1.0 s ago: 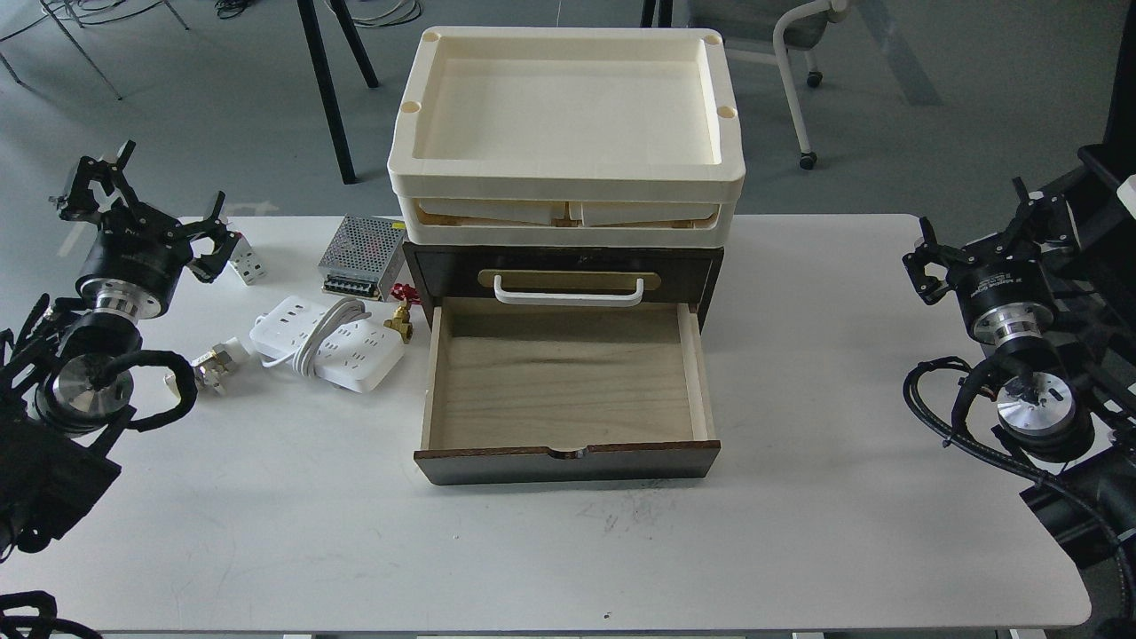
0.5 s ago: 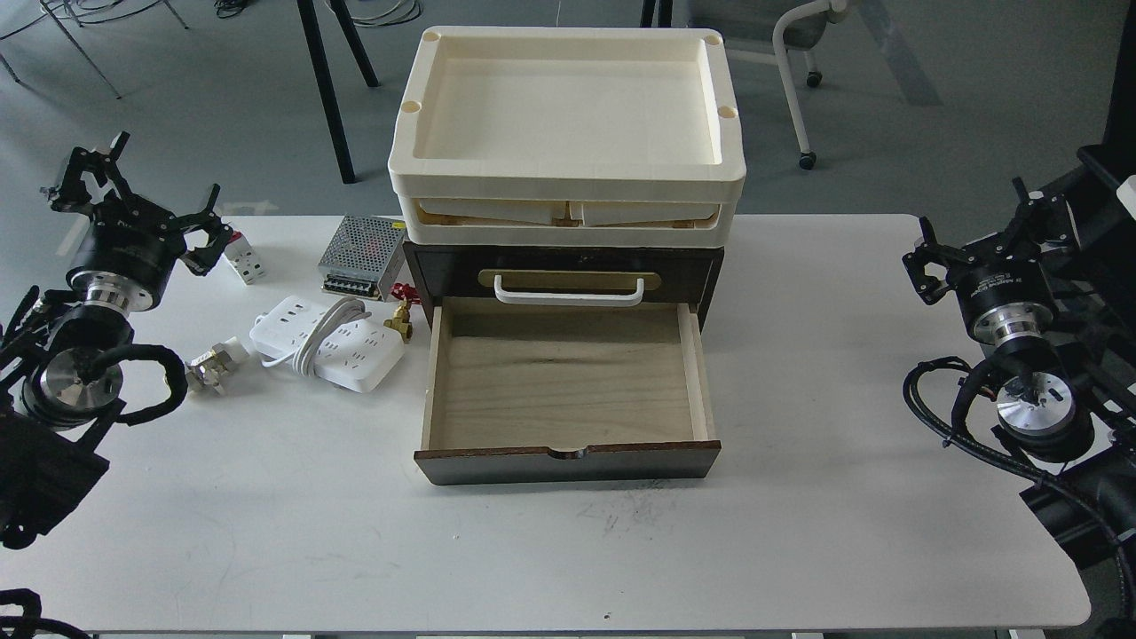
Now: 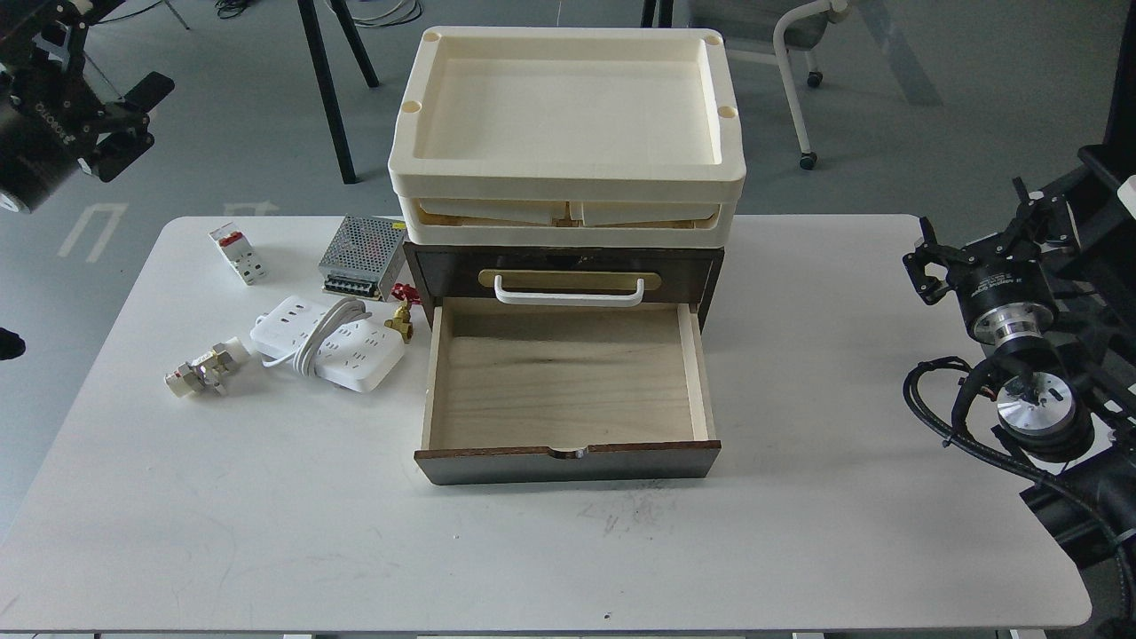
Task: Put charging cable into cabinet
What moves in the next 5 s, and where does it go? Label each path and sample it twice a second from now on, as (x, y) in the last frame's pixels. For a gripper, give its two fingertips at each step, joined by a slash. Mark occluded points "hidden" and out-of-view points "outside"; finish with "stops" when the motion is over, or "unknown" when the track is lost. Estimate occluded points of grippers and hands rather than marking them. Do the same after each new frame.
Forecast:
white power strip with coiled cable: (327, 343) (327, 343) (327, 343) (327, 343) (330, 339) (313, 284) (295, 220) (377, 172) (459, 123) (494, 226) (527, 315)
robot's left gripper: (130, 23)/(174, 102) (329, 221)/(278, 213) (369, 345)/(324, 309) (350, 344)/(314, 321) (331, 329)/(323, 325) (320, 292)/(317, 290) (242, 186)/(237, 183) outside (461, 68)/(458, 60) (513, 269)/(510, 263) (589, 367)/(587, 362)

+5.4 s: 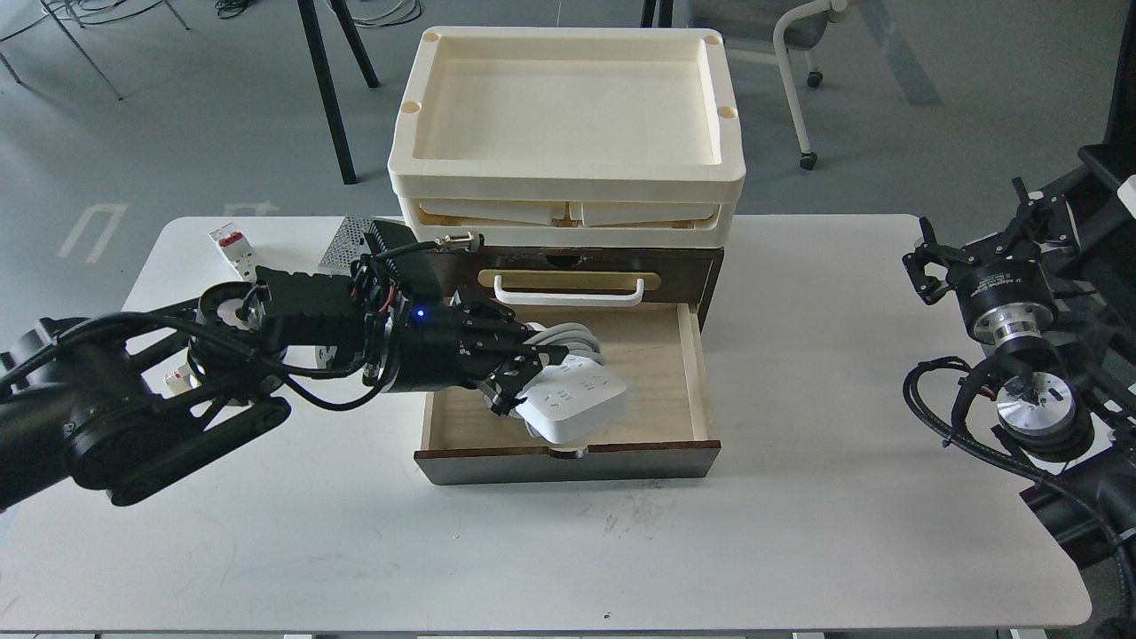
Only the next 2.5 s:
robot's left gripper: (549, 360)/(546, 355) (557, 374)/(553, 368) (553, 359)/(546, 350) (555, 353)/(522, 320) (593, 158)/(563, 168) outside

